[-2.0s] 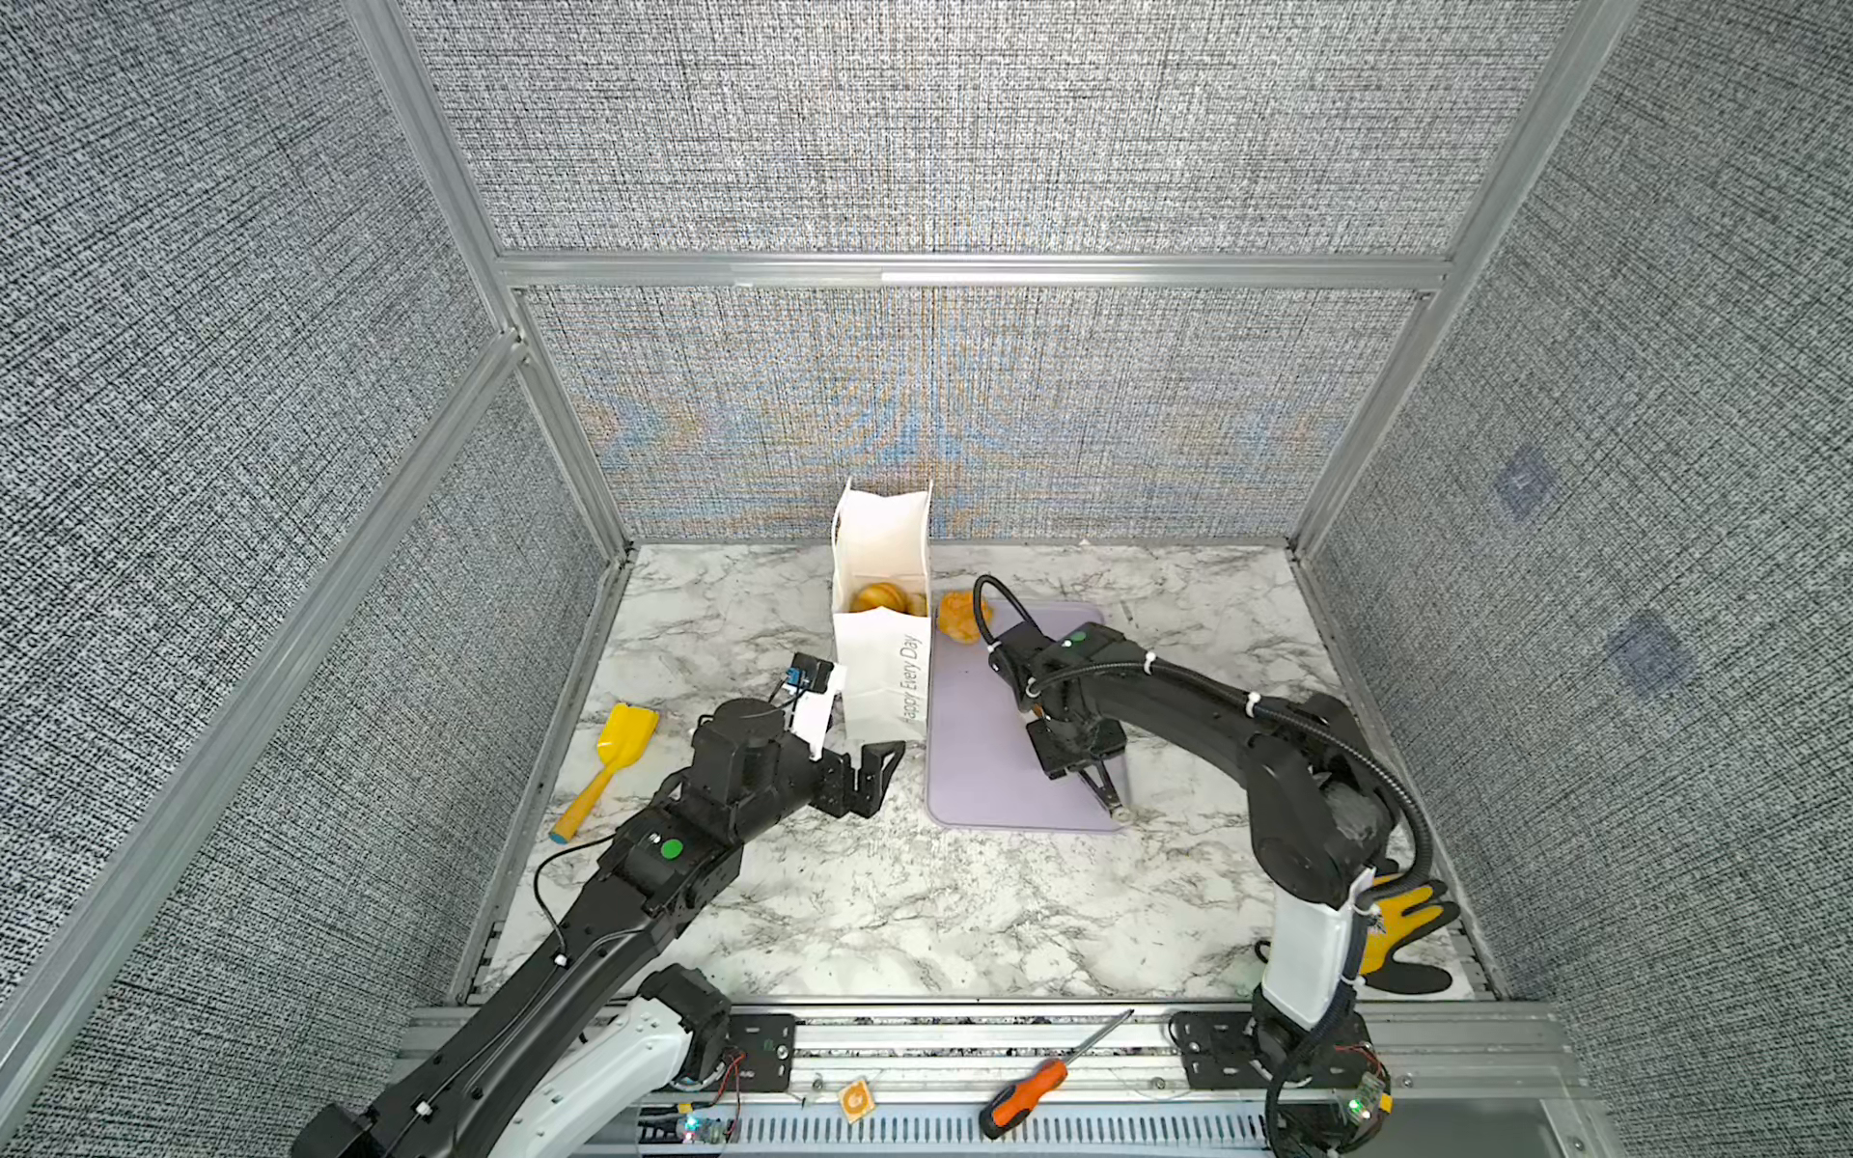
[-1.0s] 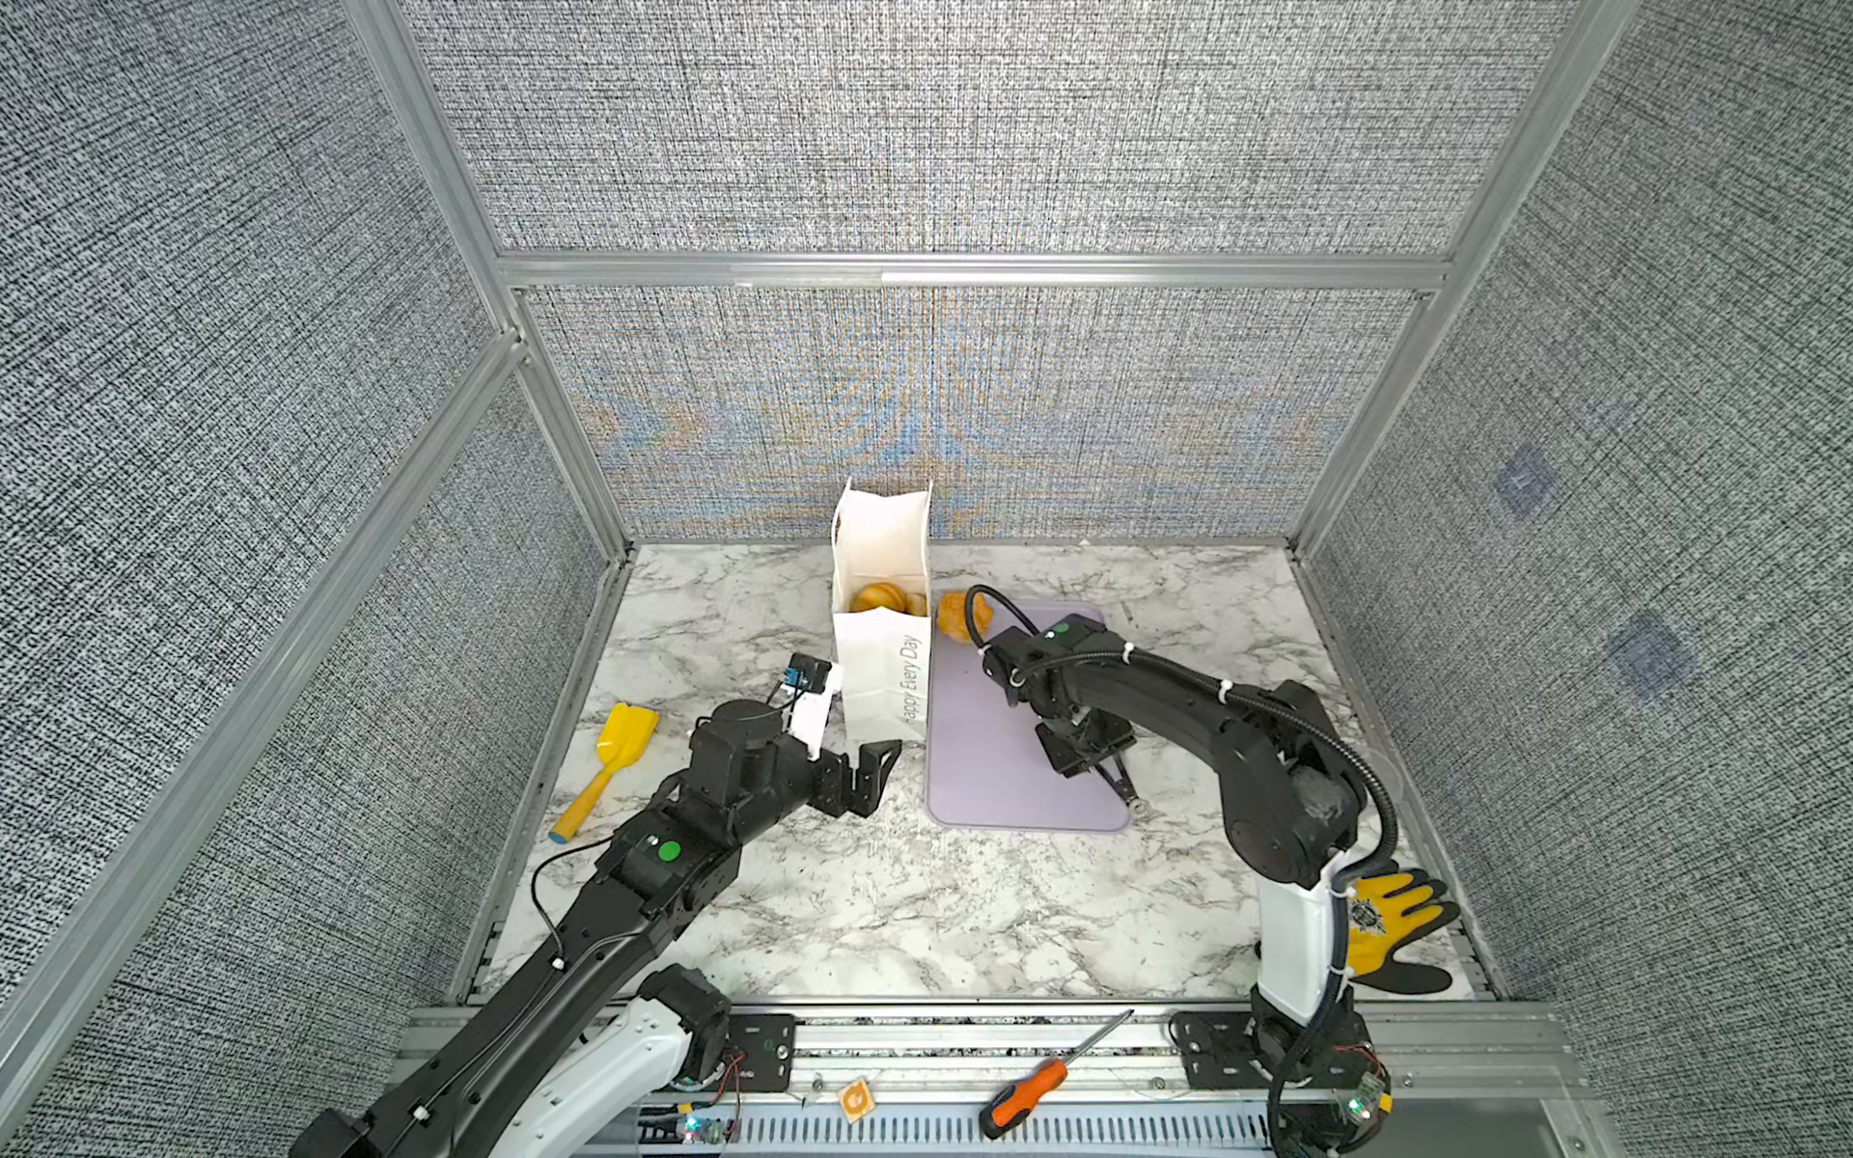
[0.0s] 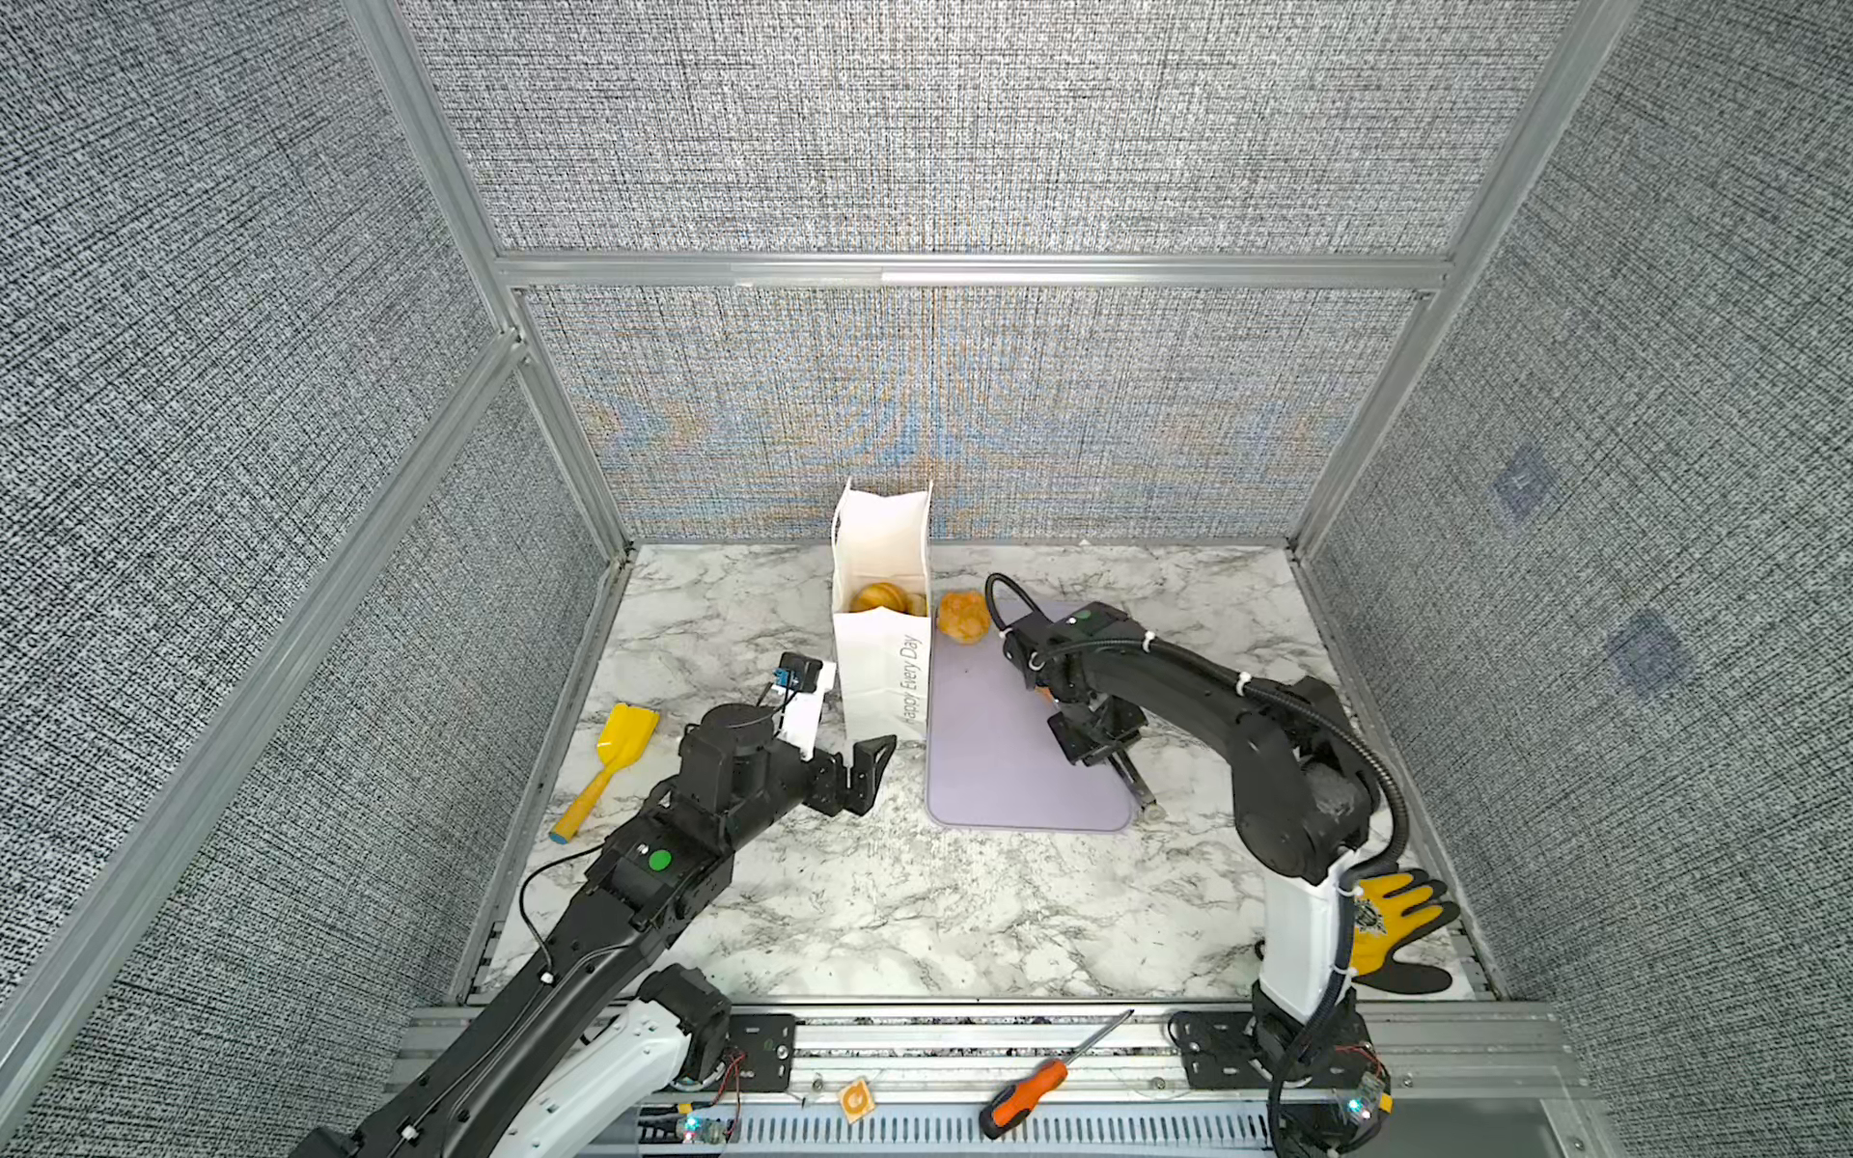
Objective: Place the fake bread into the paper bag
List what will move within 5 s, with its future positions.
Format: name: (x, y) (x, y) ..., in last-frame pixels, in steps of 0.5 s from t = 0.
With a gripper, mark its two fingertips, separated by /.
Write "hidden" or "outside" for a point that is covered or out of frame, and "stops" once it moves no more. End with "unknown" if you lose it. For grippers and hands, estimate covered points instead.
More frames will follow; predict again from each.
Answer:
long orange bread: (1031, 672) (1032, 654) (1033, 634) (1006, 617) (989, 591) (939, 562) (887, 541) (860, 541) (868, 527) (888, 515) (885, 517)
metal tongs with white tips: (1100, 747) (1097, 744) (1092, 739) (1067, 738) (1056, 723) (1025, 707) (987, 678) (968, 656) (976, 649) (981, 637) (974, 629)
left gripper: (854, 741)/(898, 735) (855, 735)/(899, 730) (863, 727)/(909, 721) (859, 712)/(902, 706) (841, 687)/(881, 678) (821, 674)/(859, 665) (810, 678)/(846, 669) (803, 685)/(836, 676) stops
right gripper: (1074, 758)/(1129, 738) (1080, 756)/(1132, 735) (1082, 757)/(1127, 736) (1062, 757)/(1103, 734) (1041, 737)/(1082, 714) (1003, 716)/(1046, 693) (958, 687)/(1004, 664) (939, 665)/(983, 641) (944, 655)/(990, 632) (951, 643)/(998, 620) (945, 635)/(991, 612)

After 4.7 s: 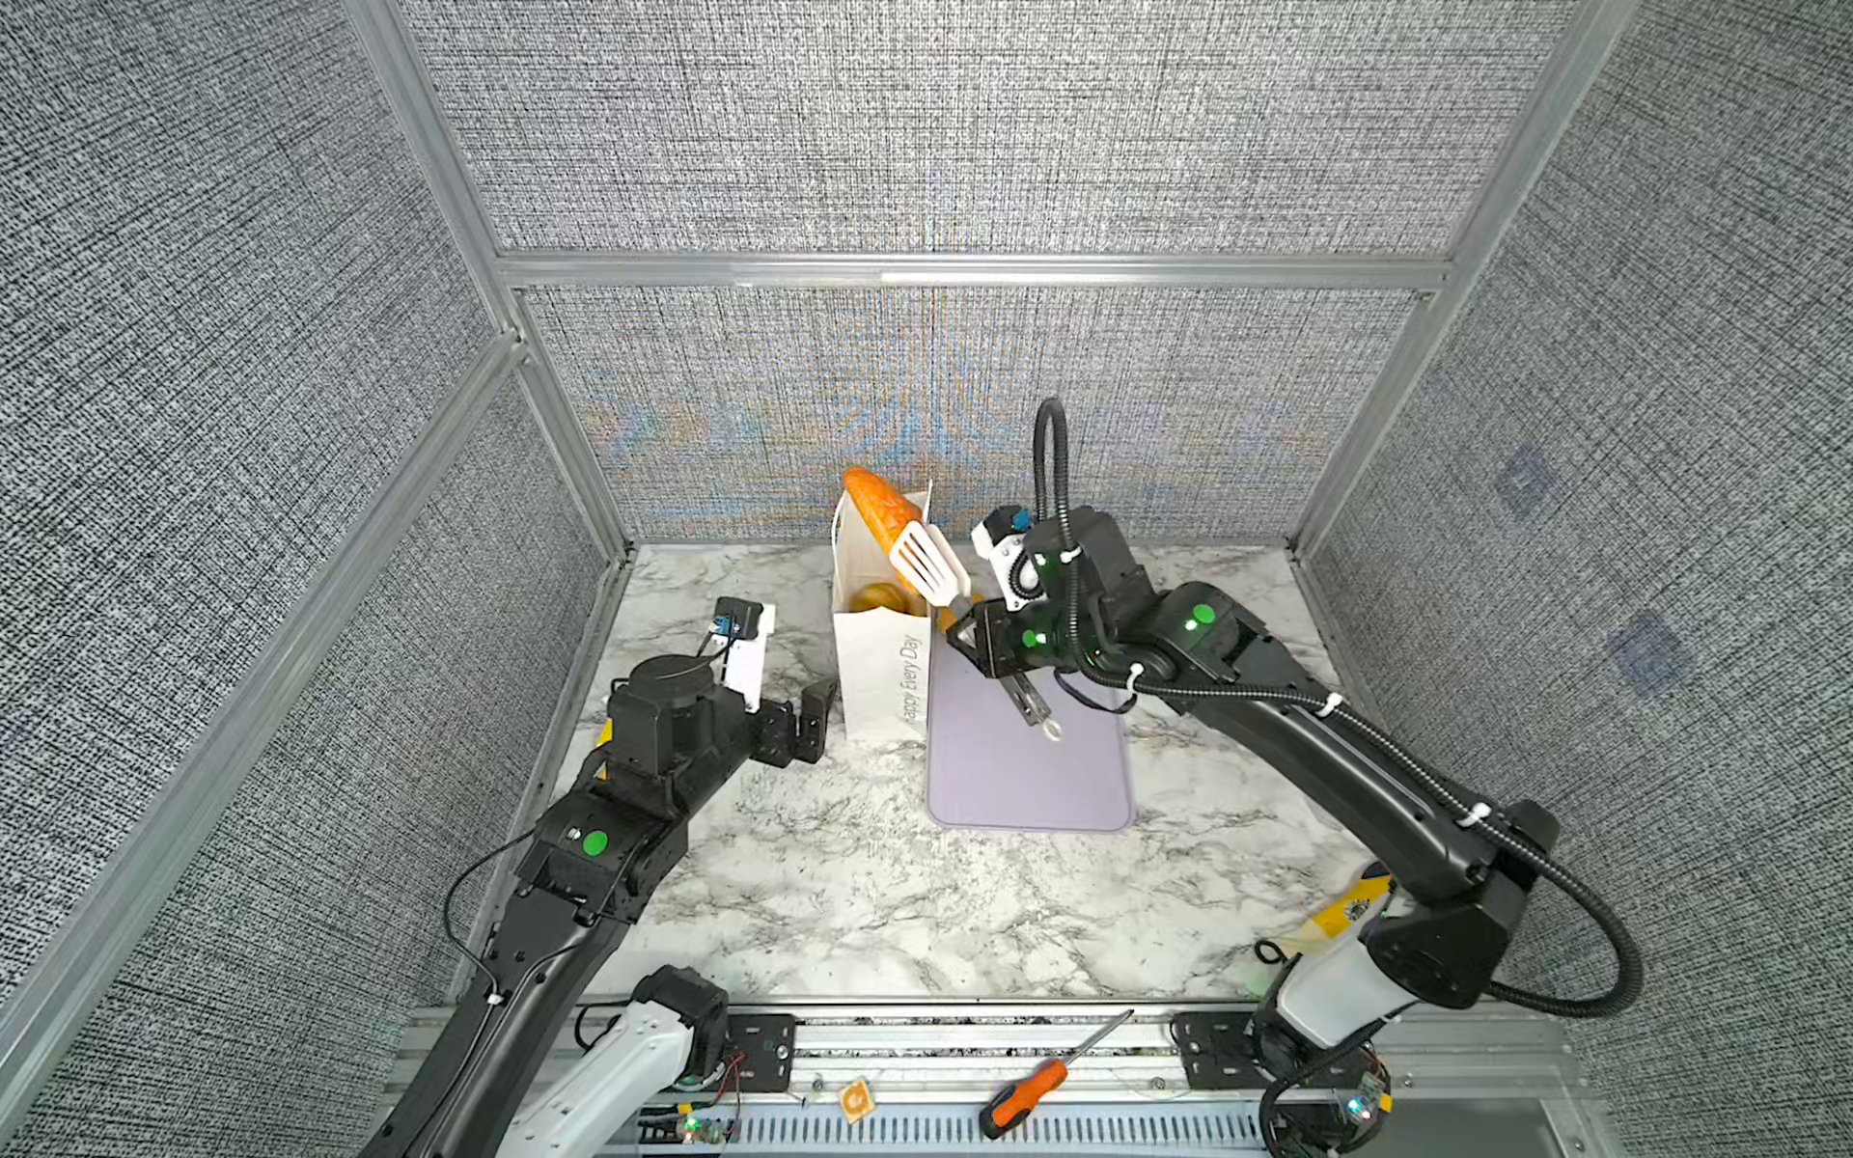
long orange bread: (886, 512) (884, 520) (886, 551) (904, 602) stops
metal tongs with white tips: (976, 631) (972, 628) (971, 624) (973, 615) (1016, 632) (1064, 655) (1084, 683) (1071, 699) (1052, 697) (1034, 679) (1021, 667)
left gripper: (802, 689)/(837, 680) (804, 689)/(838, 682) (805, 689)/(840, 683) (805, 689)/(840, 683) (814, 694)/(853, 688) (824, 699)/(869, 694) (838, 712)/(885, 709) (861, 731)/(908, 730) (891, 748)/(934, 749) (913, 761)/(948, 763) (914, 764)/(944, 764)
right gripper: (947, 637)/(993, 614) (944, 634)/(990, 611) (940, 630)/(989, 606) (938, 619)/(993, 595) (983, 641)/(1040, 615) (1033, 670)/(1089, 641) (1058, 702)/(1109, 675) (1048, 717)/(1097, 692) (1030, 712)/(1078, 688) (1013, 693)/(1060, 670) (1000, 682)/(1047, 659)

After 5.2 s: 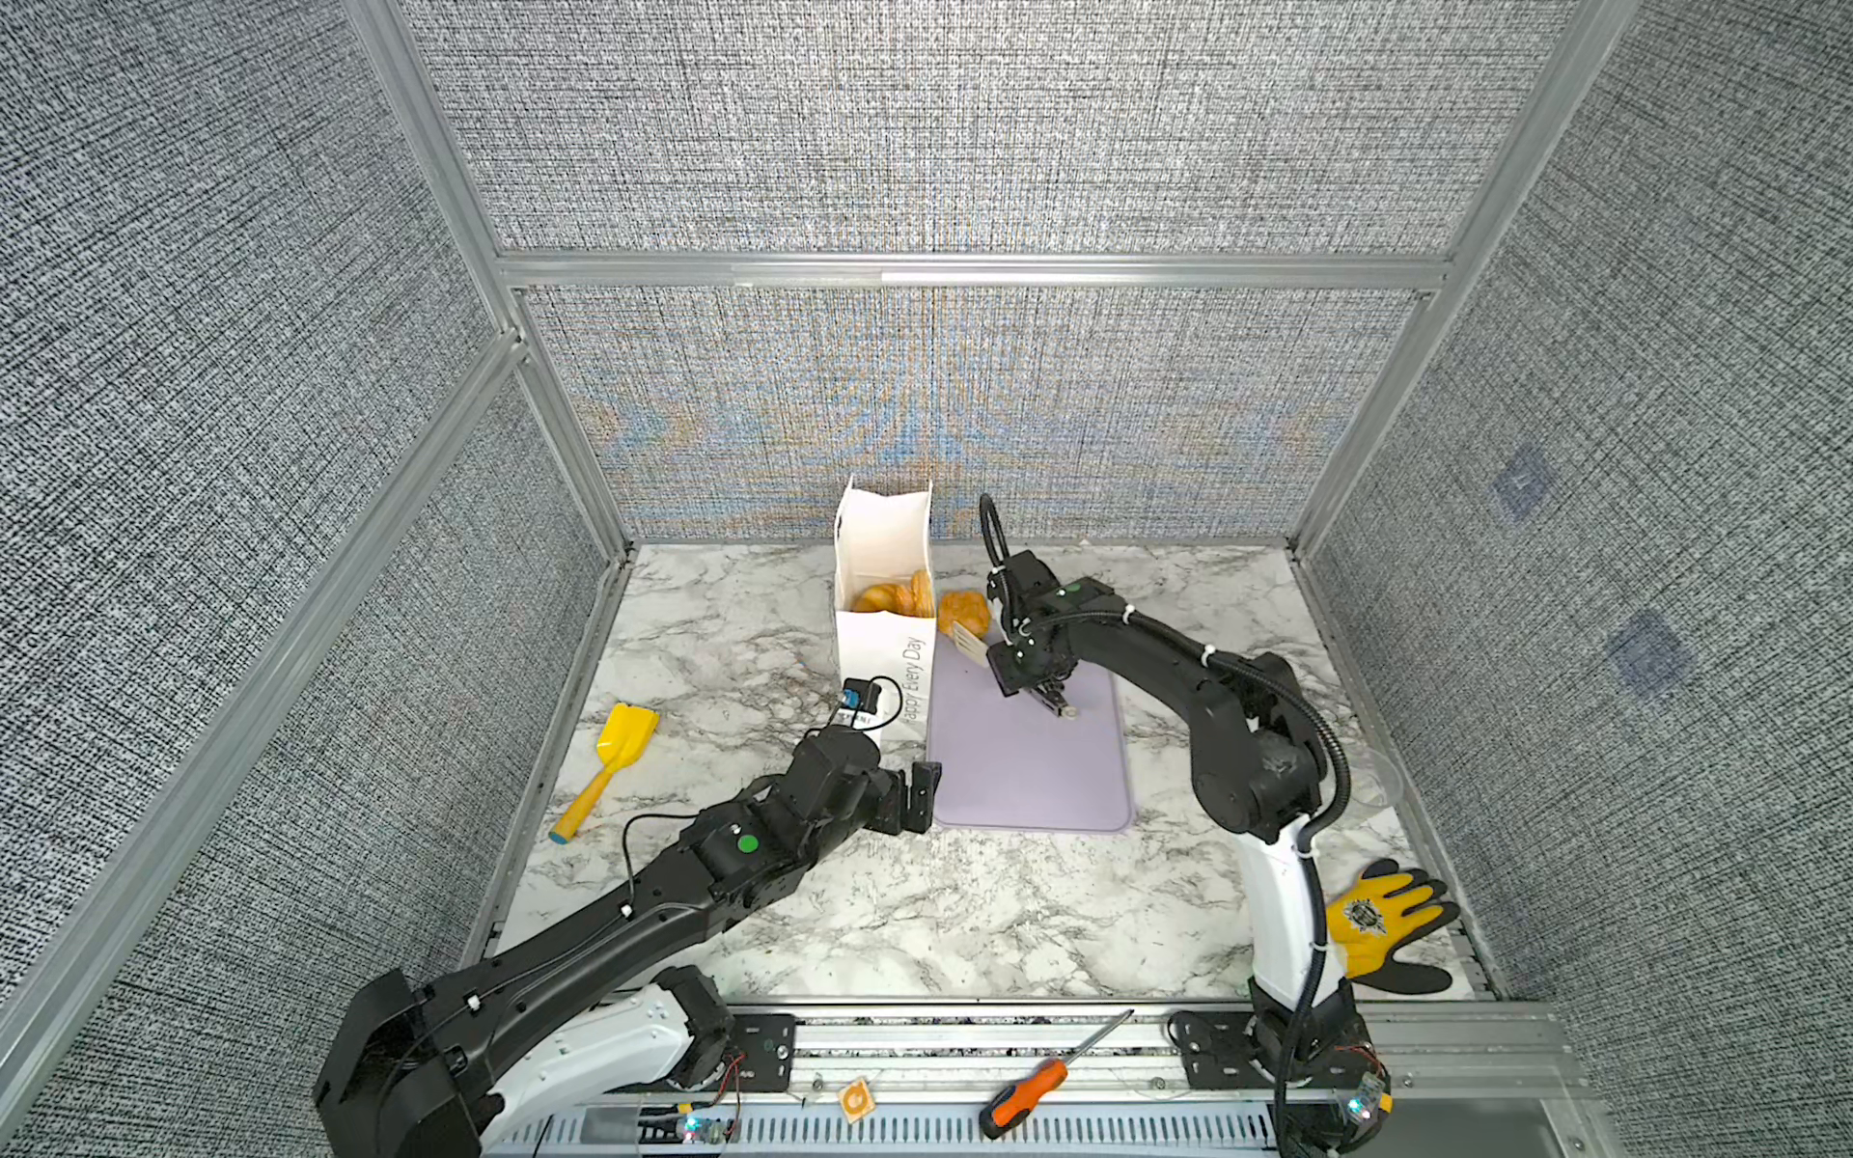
round golden bun: (964, 614) (964, 614) (961, 614) (964, 623) (975, 633) (988, 643) (996, 646) (1001, 621) (995, 598) (958, 565) (883, 554)
metal tongs with white tips: (1016, 663) (1007, 657) (1005, 663) (1014, 673) (1031, 691) (1050, 711) (1063, 724) (1072, 714) (1072, 702) (1045, 677) (981, 666)
left gripper: (912, 764)/(941, 764) (912, 767)/(941, 767) (912, 767)/(941, 767) (910, 770)/(941, 770) (906, 764)/(937, 761) (903, 756)/(933, 750) (900, 750)/(932, 741) (896, 733)/(927, 722) (881, 710)/(915, 699) (840, 683)/(871, 675) (814, 688)/(844, 680)
right gripper: (996, 677)/(1042, 654) (987, 672)/(1034, 648) (987, 675)/(1028, 654) (999, 679)/(1035, 659) (1018, 699)/(1054, 678) (1038, 722)/(1075, 700) (1051, 738)/(1089, 715) (1053, 726)/(1096, 703) (1051, 714)/(1095, 690) (1022, 692)/(1068, 669) (954, 672)/(1002, 649)

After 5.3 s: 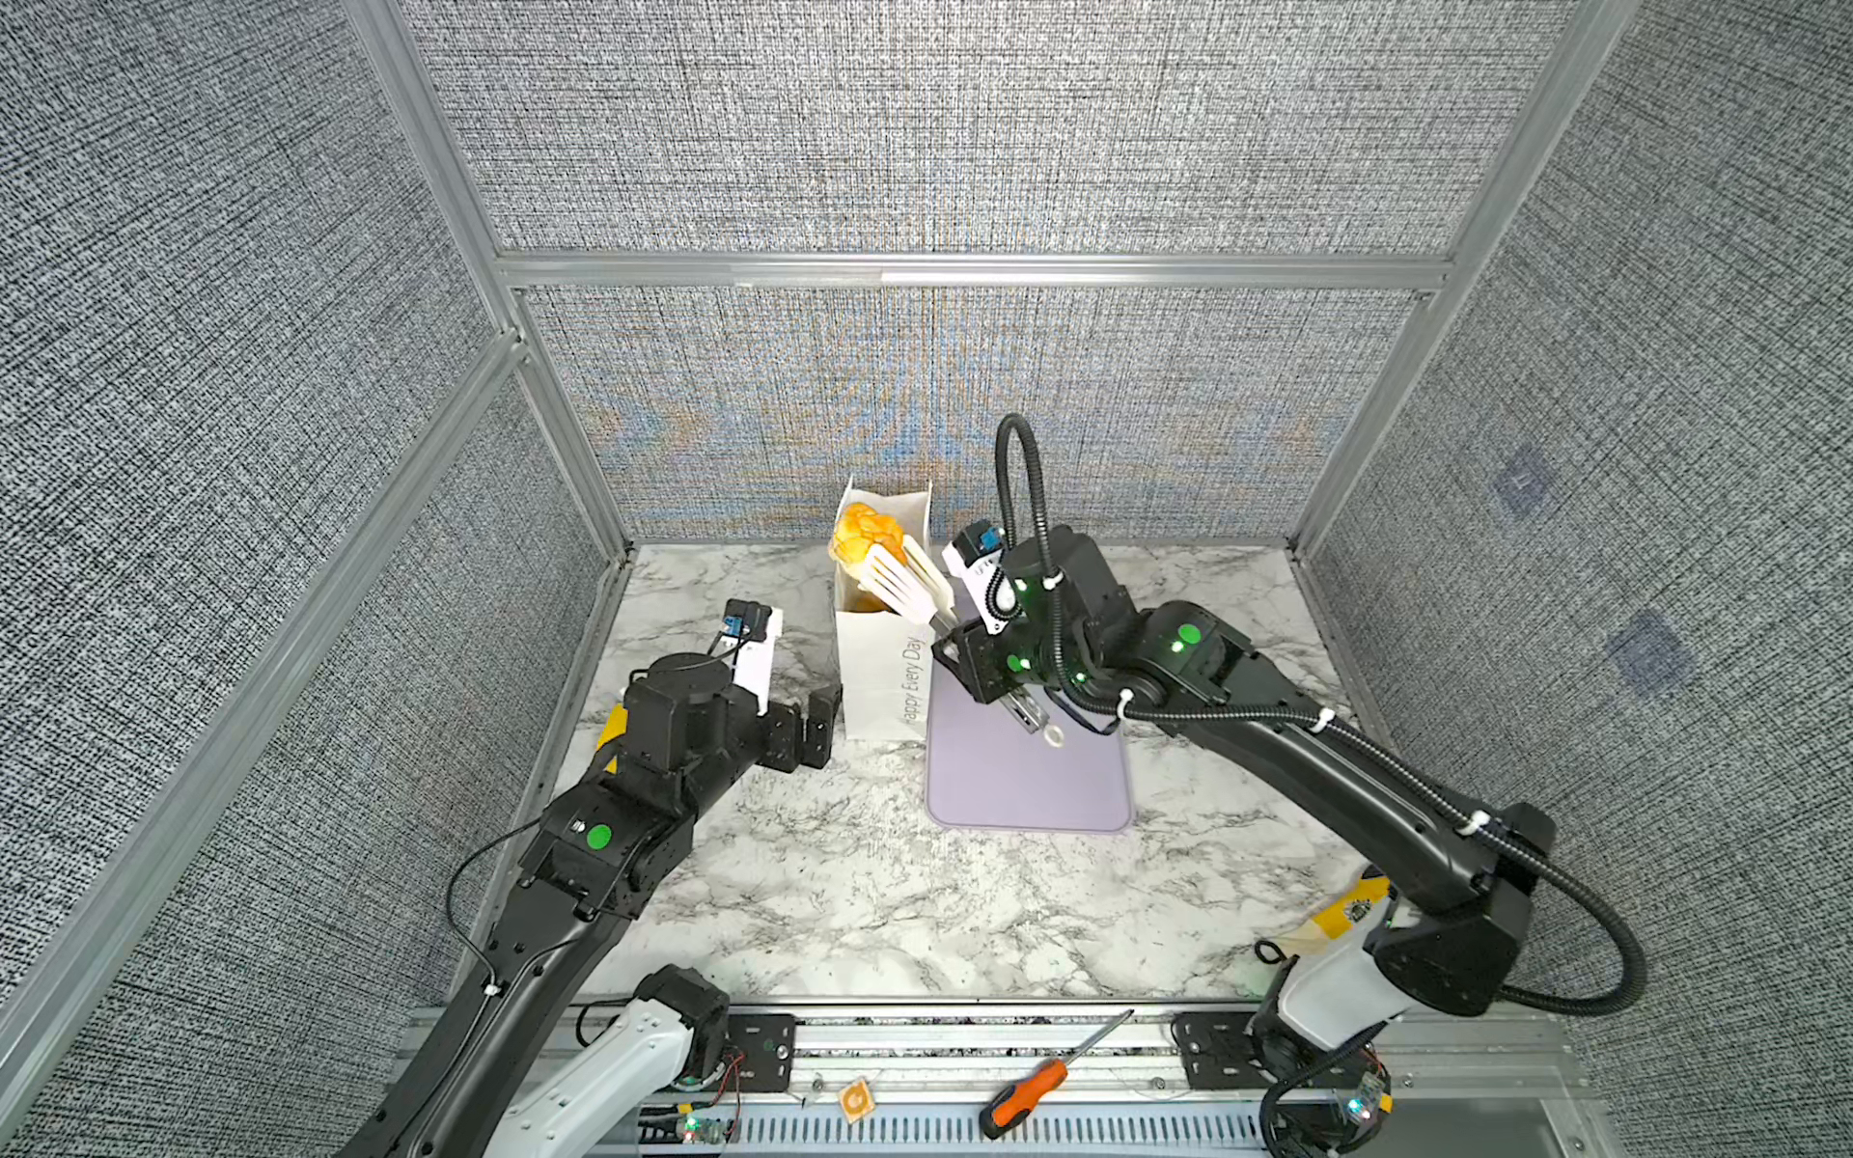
round golden bun: (869, 538) (889, 544) (892, 547) (881, 567) (871, 586) (863, 602) stops
metal tongs with white tips: (964, 646) (976, 637) (976, 631) (987, 628) (998, 625) (1031, 636) (1151, 703) (1190, 718) (1177, 721) stops
left gripper: (811, 692)/(843, 683) (811, 695)/(843, 686) (814, 698)/(845, 692) (812, 698)/(842, 692) (809, 698)/(839, 692) (799, 700)/(831, 694) (758, 709)/(800, 705) (730, 718)/(785, 712) (728, 716)/(788, 711) (707, 722)/(779, 710) (628, 747)/(732, 714)
right gripper: (935, 651)/(982, 628) (950, 643)/(993, 620) (950, 640)/(996, 614) (957, 639)/(1009, 612) (964, 638)/(1023, 610) (995, 649)/(1059, 623) (1122, 711)/(1184, 699) (1164, 721)/(1225, 715) (1148, 713)/(1213, 710) (1143, 712)/(1217, 711) (1176, 741)/(1273, 735)

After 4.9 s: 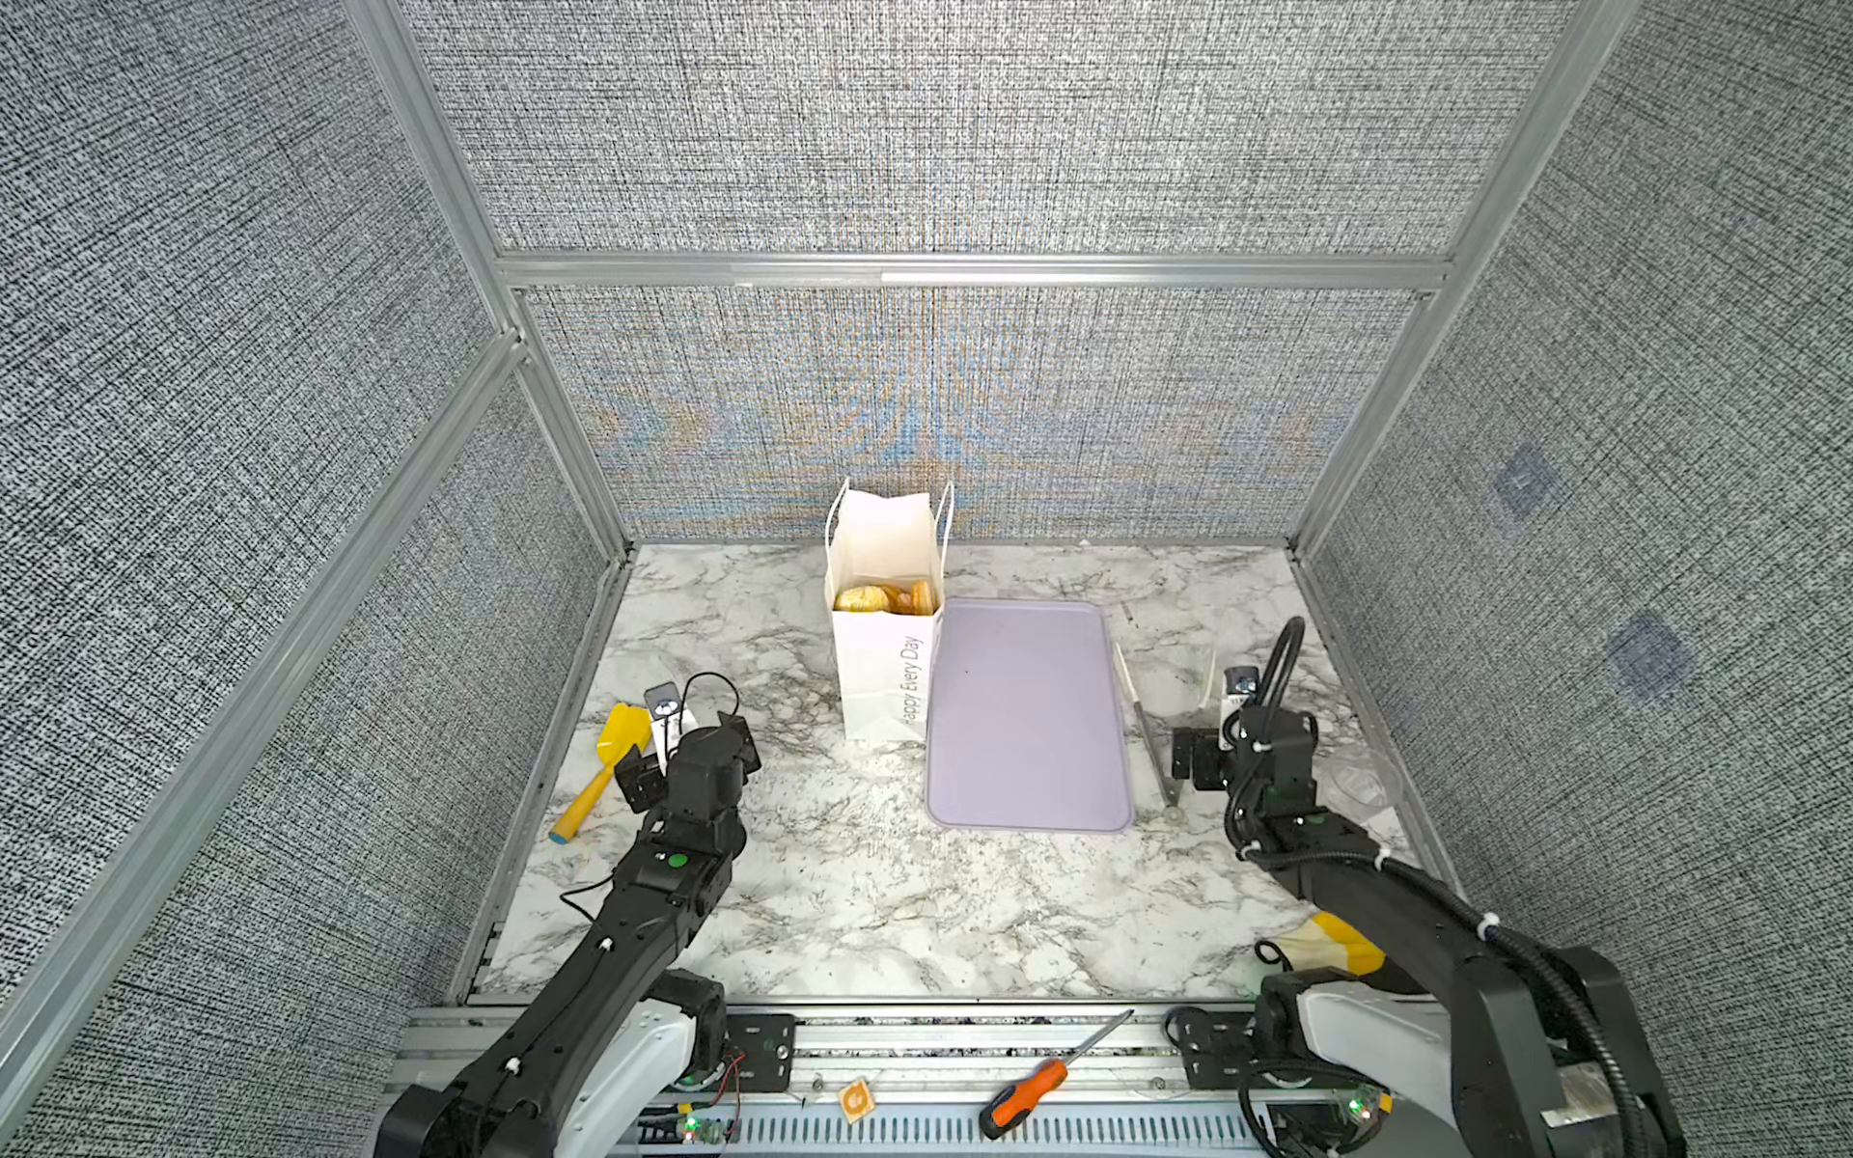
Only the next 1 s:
right gripper: (1176, 735)/(1268, 730) (1189, 716)/(1284, 724) (1199, 693)/(1288, 710)

